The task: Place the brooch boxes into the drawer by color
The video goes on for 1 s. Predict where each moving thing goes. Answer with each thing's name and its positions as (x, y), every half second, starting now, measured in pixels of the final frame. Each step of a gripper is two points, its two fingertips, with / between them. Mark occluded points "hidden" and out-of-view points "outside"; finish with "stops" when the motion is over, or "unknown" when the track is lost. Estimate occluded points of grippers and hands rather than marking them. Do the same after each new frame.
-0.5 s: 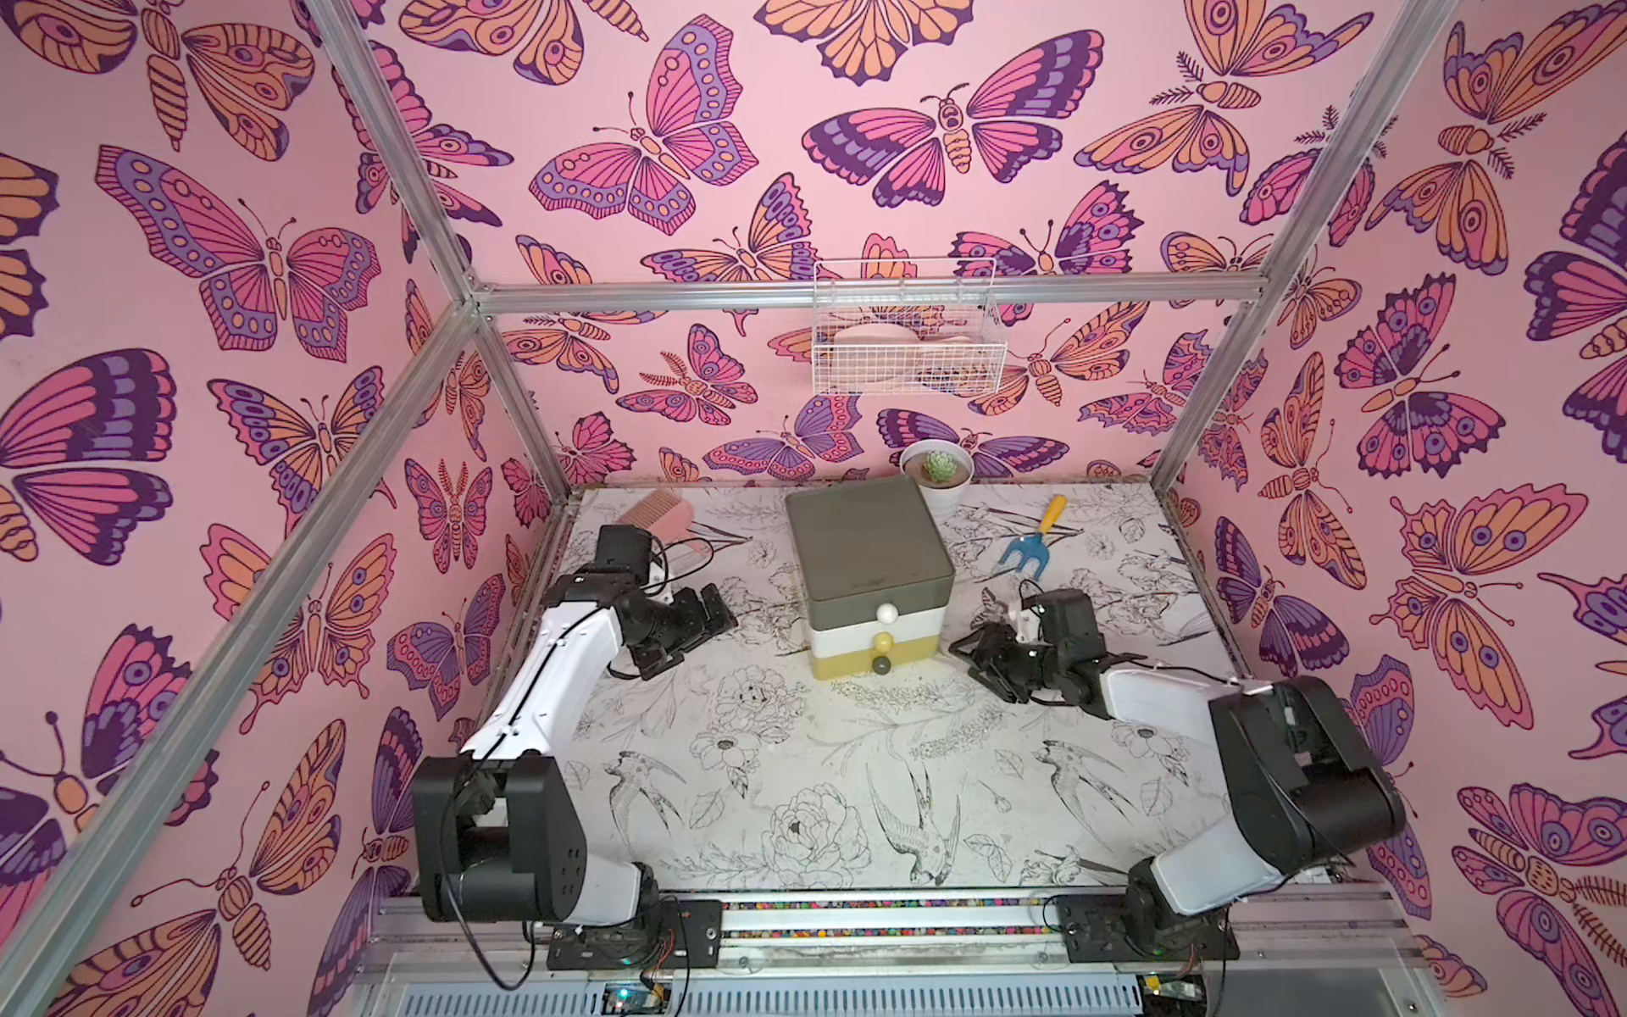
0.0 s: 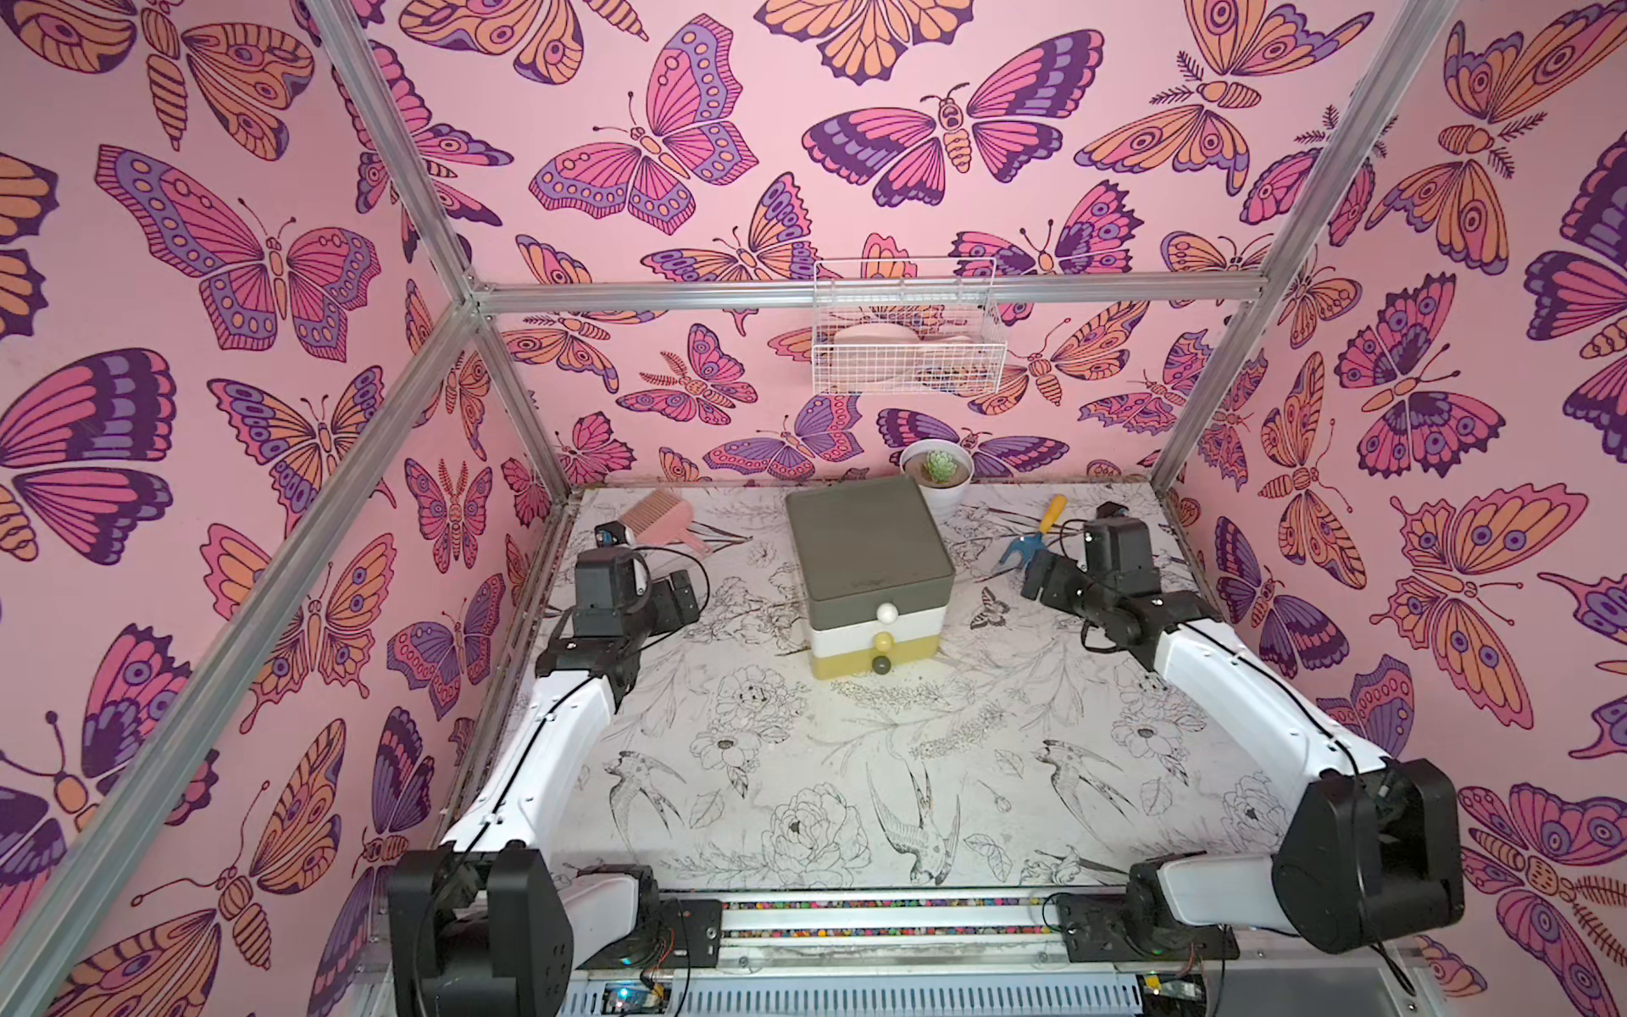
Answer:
robot's left gripper: (621, 601)/(685, 585) (612, 635)/(675, 623) (628, 648)/(690, 640)
robot's right gripper: (1030, 569)/(1091, 589) (1095, 596)/(1158, 616) (1083, 637)/(1145, 652)

